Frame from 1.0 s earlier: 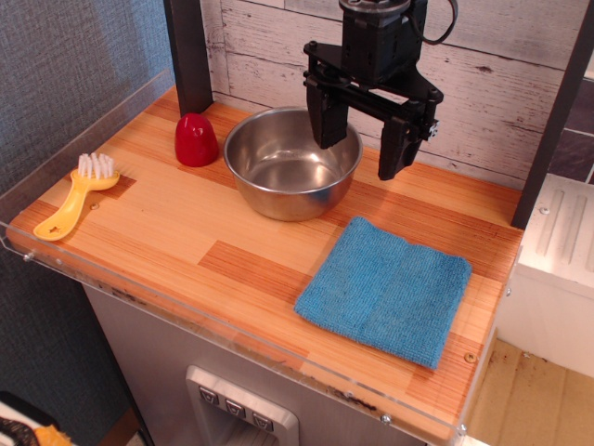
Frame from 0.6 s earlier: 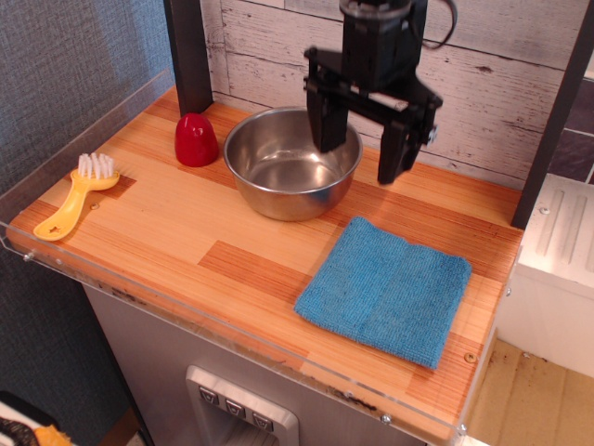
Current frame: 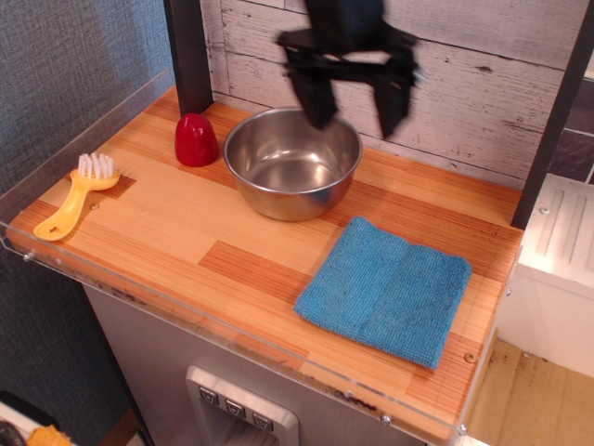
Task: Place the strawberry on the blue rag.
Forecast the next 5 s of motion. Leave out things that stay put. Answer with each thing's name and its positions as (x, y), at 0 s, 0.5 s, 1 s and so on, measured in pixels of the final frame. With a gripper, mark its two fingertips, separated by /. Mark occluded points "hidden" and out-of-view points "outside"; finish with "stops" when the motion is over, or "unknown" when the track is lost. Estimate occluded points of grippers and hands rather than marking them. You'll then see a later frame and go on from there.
red toy strawberry: (196, 140) (196, 140) (196, 140) (195, 139) (194, 137) (195, 136) (208, 64) (274, 98) (373, 216) (375, 257) (376, 266)
black robot gripper: (321, 125)/(389, 135) (221, 88)/(279, 105) (177, 85)/(223, 105) (171, 109)/(212, 126) (164, 133)/(202, 148) (162, 143)/(198, 156) (174, 74)/(213, 84) (234, 105)/(280, 123) (325, 216)/(379, 247) (342, 252)/(402, 285) (323, 168)/(394, 188)

